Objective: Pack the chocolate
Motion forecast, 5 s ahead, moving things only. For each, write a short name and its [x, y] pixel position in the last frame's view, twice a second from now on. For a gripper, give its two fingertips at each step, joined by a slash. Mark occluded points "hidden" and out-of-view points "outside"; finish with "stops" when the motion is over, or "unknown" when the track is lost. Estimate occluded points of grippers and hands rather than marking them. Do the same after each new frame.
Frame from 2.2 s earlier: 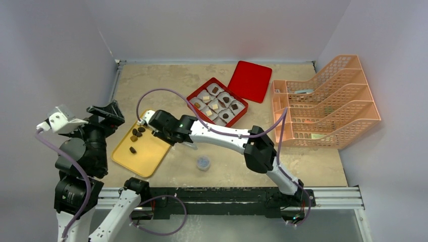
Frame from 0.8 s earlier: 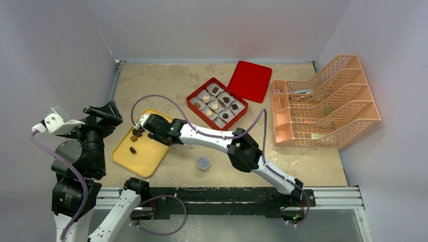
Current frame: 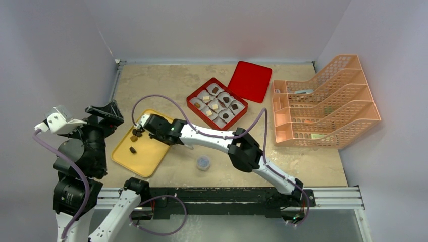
metal tongs: [167, 138] [170, 137] [182, 134] [212, 130] [230, 129] [231, 130] [231, 131] [234, 131] [240, 133] [247, 142] [246, 151]
robot's left gripper: [95, 112]/[114, 100] [99, 113]/[118, 101] [111, 113]/[129, 102] [127, 117]/[145, 108] [130, 117]/[149, 109] stops
robot's right gripper: [168, 137]/[170, 133] [169, 135]/[172, 131] [181, 133]/[184, 129] [220, 127]/[224, 124] [232, 132]/[236, 129] [233, 135]/[236, 132] [233, 136]/[238, 133] [233, 135]/[238, 132] [244, 131]/[250, 129] [249, 144]/[256, 144] [241, 151]/[254, 150]

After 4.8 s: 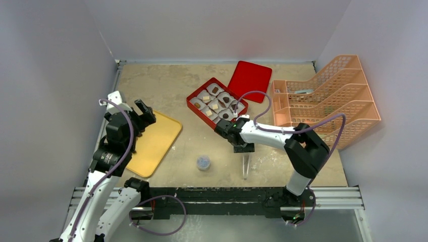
robot's left gripper: [131, 115]/[150, 108] [132, 115]/[151, 108] [134, 115]/[153, 109] [136, 117]/[155, 111] [136, 117]/[155, 111] [138, 118]/[156, 111] [139, 118]/[157, 112] [143, 108]/[157, 103] [180, 81]/[192, 83] [224, 84]/[234, 94] [245, 82]/[253, 95]
robot's right gripper: [244, 150]/[252, 150] [242, 146]/[259, 147] [252, 104]/[263, 105] [260, 91]/[266, 92] [264, 94]/[269, 95] [263, 96]/[267, 96] [264, 95]/[264, 95] [266, 78]/[266, 78] stops

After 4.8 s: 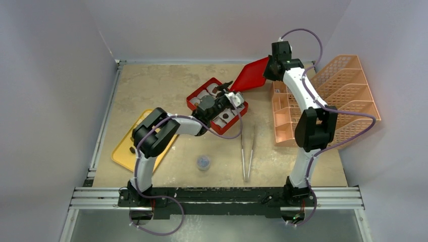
red square lid: [252, 75] [250, 84] [250, 84] [249, 84] [247, 83] [245, 80] [245, 73] [245, 77] [246, 79] [248, 78] [250, 66]
robot's left gripper: [234, 82]/[242, 94] [248, 84]/[255, 97] [216, 71]/[232, 77] [189, 85]/[206, 89] [176, 92]/[193, 95] [191, 89]/[206, 97] [222, 95]/[231, 108] [241, 92]/[248, 104] [250, 87]/[255, 98] [254, 89]/[255, 91] [251, 71]/[252, 73]
robot's right gripper: [266, 77]/[266, 77] [264, 78]/[265, 78] [266, 84]/[269, 85] [264, 95]/[267, 96] [262, 99]/[262, 99] [259, 93]/[259, 93] [258, 79]/[258, 79] [258, 83]/[258, 83] [259, 87]/[259, 87] [259, 82]/[260, 83] [272, 46]/[283, 49]

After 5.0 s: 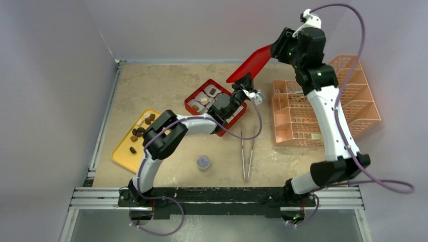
red square lid: [251, 65] [233, 86] [215, 108] [215, 124] [218, 120] [220, 106] [216, 90] [213, 96] [211, 101] [213, 103] [217, 101]
robot's left gripper: [251, 73]/[253, 75] [233, 67]/[235, 69] [212, 86]/[214, 88] [213, 102]/[215, 104] [213, 95]/[214, 97] [166, 74]/[185, 79] [170, 84]/[188, 83] [164, 84]/[178, 79] [174, 94]/[184, 89] [179, 97]/[188, 92] [185, 98]/[191, 95]
robot's right gripper: [271, 46]/[281, 49] [269, 67]/[282, 66] [246, 91]/[256, 76] [237, 107]/[238, 93] [235, 113]/[234, 109] [235, 105]/[235, 104] [224, 86]/[225, 86] [219, 91]/[220, 91] [220, 94]/[220, 95] [225, 93]/[227, 94] [232, 94]/[235, 95]

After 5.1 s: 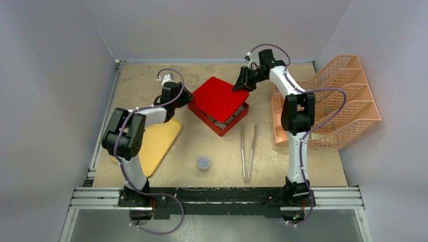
robot's left gripper: [186, 98]/[192, 95] [187, 99]/[193, 96] [190, 97]/[195, 95] [189, 98]/[195, 95] [191, 91]/[195, 89] [200, 94]/[201, 94] [202, 95]/[203, 95] [201, 96]/[203, 96] [192, 87]/[195, 86] [191, 96]/[196, 93] [178, 87]/[192, 85]
robot's right gripper: [233, 90]/[236, 92] [243, 92]/[251, 94] [246, 98]/[255, 100] [249, 103]/[256, 104] [254, 97]/[257, 97] [227, 109]/[227, 109] [223, 124]/[223, 124] [225, 108]/[225, 108] [236, 99]/[236, 99] [241, 106]/[241, 106] [242, 96]/[261, 96]

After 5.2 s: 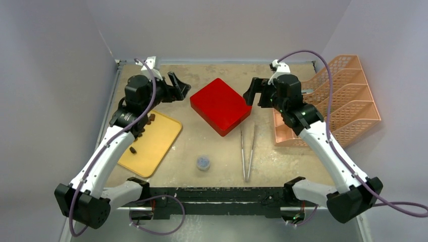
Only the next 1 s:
robot's left gripper: [174, 87]/[189, 86] [167, 96]/[183, 96] [165, 96]/[182, 96]

